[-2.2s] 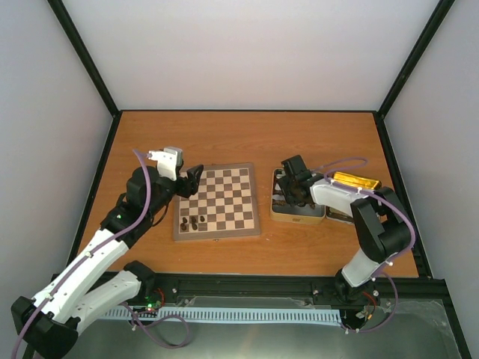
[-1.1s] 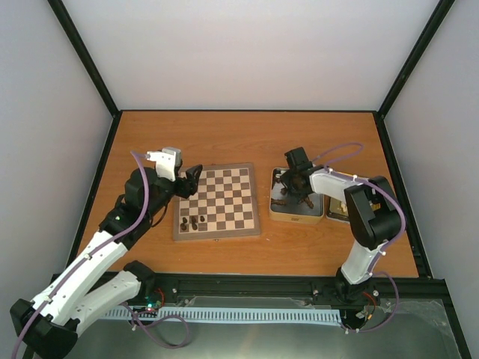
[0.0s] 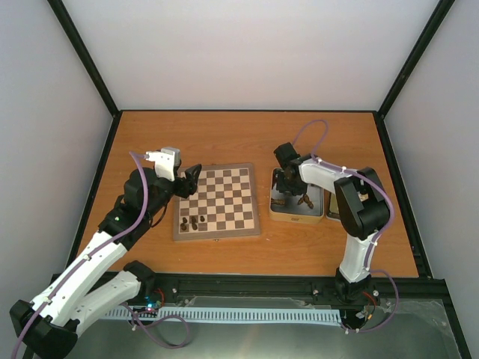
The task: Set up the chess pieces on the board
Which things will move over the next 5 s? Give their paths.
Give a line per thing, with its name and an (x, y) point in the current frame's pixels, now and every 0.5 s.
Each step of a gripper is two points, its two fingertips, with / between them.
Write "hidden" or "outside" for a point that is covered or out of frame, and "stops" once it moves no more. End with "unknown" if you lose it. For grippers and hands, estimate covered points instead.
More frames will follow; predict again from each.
dark chess king: hidden hidden (255, 175) (241, 183) (240, 184) (232, 191) (217, 203) hidden hidden hidden hidden
robot's left gripper: (182, 161)/(201, 166) (185, 162)/(205, 168) (211, 159)/(231, 168) (235, 177)/(243, 178) (239, 182)/(243, 182) (235, 182)/(237, 183) (217, 202)/(219, 202) (206, 217)/(209, 217) (205, 221)/(207, 222) (200, 214)/(216, 216) (200, 223)/(211, 224)
robot's right gripper: (285, 189)/(293, 191) (288, 189)/(292, 189) (251, 181)/(254, 180) (242, 188)/(243, 186) (240, 189)/(241, 187) (238, 191)/(246, 183) (248, 190)/(262, 184) (251, 187)/(266, 183) stops

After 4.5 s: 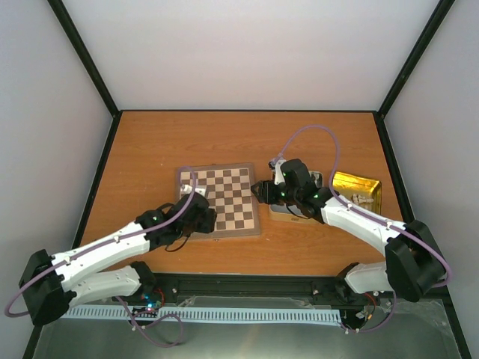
robot's left gripper: (200, 213)/(216, 215) (200, 223)/(211, 224) (201, 223)/(211, 224) (212, 223)/(214, 223) (219, 222)/(222, 223) (217, 219)/(225, 221) (209, 186)/(227, 190) (194, 171)/(215, 176) (194, 173)/(216, 179) (200, 175)/(222, 181) (224, 180)/(241, 185)
robot's right gripper: (251, 188)/(266, 186) (252, 188)/(267, 187) (253, 188)/(267, 187) (253, 188)/(267, 187) (254, 188)/(268, 187) (254, 188)/(268, 187) (288, 179)/(303, 183) (303, 198)/(311, 200) (305, 199)/(312, 201) (295, 186)/(298, 187) (278, 173)/(280, 174)

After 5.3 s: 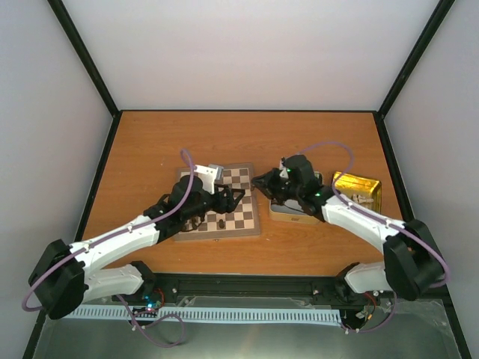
dark chess bishop: (253, 186) (237, 189) (232, 190) hidden hidden hidden hidden hidden hidden hidden (202, 225)
robot's left gripper: (229, 188)/(245, 193) (230, 189)/(240, 190) (232, 190)/(234, 190) (222, 195)/(225, 195) (204, 224)/(206, 225) (201, 227)/(209, 229) (201, 220)/(212, 222) (204, 224)/(208, 225) (201, 223)/(205, 223) stops
robot's right gripper: (253, 180)/(255, 182) (236, 185)/(237, 188) (233, 184)/(234, 188) (240, 179)/(251, 193) (258, 181)/(272, 193) (258, 183)/(273, 195) (260, 187)/(275, 198) stops

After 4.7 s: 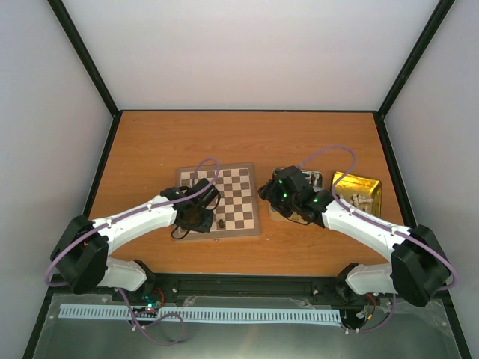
dark chess bishop: hidden hidden hidden hidden hidden hidden (245, 184) (235, 185) (230, 185) (229, 185) hidden
robot's left gripper: (200, 224)/(204, 225) (202, 214)/(211, 216) (194, 184)/(211, 187) (201, 183)/(218, 186) (203, 184)/(220, 187) (208, 186)/(224, 189) (221, 182)/(238, 187) (231, 189)/(239, 191) (229, 187)/(233, 188) (228, 185)/(230, 185) (215, 205)/(218, 206)
robot's right gripper: (260, 190)/(274, 201) (263, 189)/(278, 200) (291, 183)/(306, 190) (292, 189)/(305, 194) (296, 190)/(302, 192) (290, 181)/(293, 183) (249, 179)/(251, 182) (233, 180)/(234, 184) (230, 180)/(232, 184) (227, 176)/(234, 191) (254, 172)/(266, 186)

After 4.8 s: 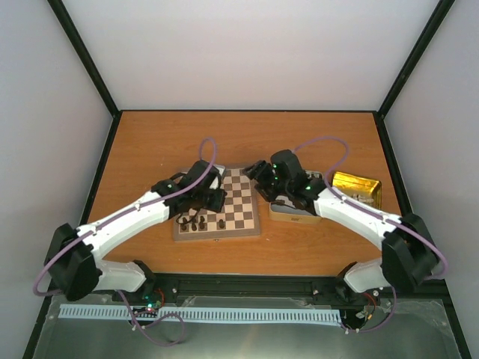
dark chess bishop: hidden hidden (214, 215) (214, 215) hidden hidden hidden (229, 223) stops
robot's left gripper: (220, 197)/(223, 198) (211, 213)/(214, 214) (210, 204)/(221, 208) (213, 210)/(217, 212) (219, 207)/(221, 208) (234, 212)/(236, 214) (234, 217)/(236, 218) (232, 220)/(234, 221) (232, 211)/(243, 218) (215, 178)/(231, 183) (212, 179)/(228, 183)
robot's right gripper: (244, 170)/(255, 185) (258, 178)/(272, 191) (259, 180)/(273, 192) (260, 182)/(274, 195) (260, 183)/(274, 195) (274, 185)/(287, 199) (292, 183)/(304, 198) (289, 186)/(302, 201) (288, 185)/(302, 199) (289, 179)/(303, 184) (289, 184)/(300, 186)

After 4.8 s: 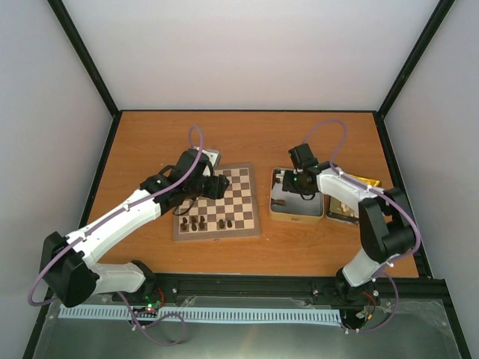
small dark chess piece: hidden hidden hidden hidden hidden hidden hidden hidden (251, 231) (252, 247) (253, 263)
robot's left gripper: (212, 179)/(228, 183) (212, 178)/(229, 182) (209, 176)/(226, 180) (201, 171)/(219, 175) (187, 168)/(207, 171) (185, 167)/(205, 170) stops
robot's right gripper: (285, 185)/(297, 187) (290, 185)/(299, 186) (293, 182)/(298, 182) (294, 184)/(295, 184) (274, 192)/(276, 192) (250, 216)/(252, 216) (251, 225)/(253, 225) (250, 229)/(253, 229) (248, 229)/(253, 229) (247, 226)/(255, 225) (253, 238)/(267, 232)

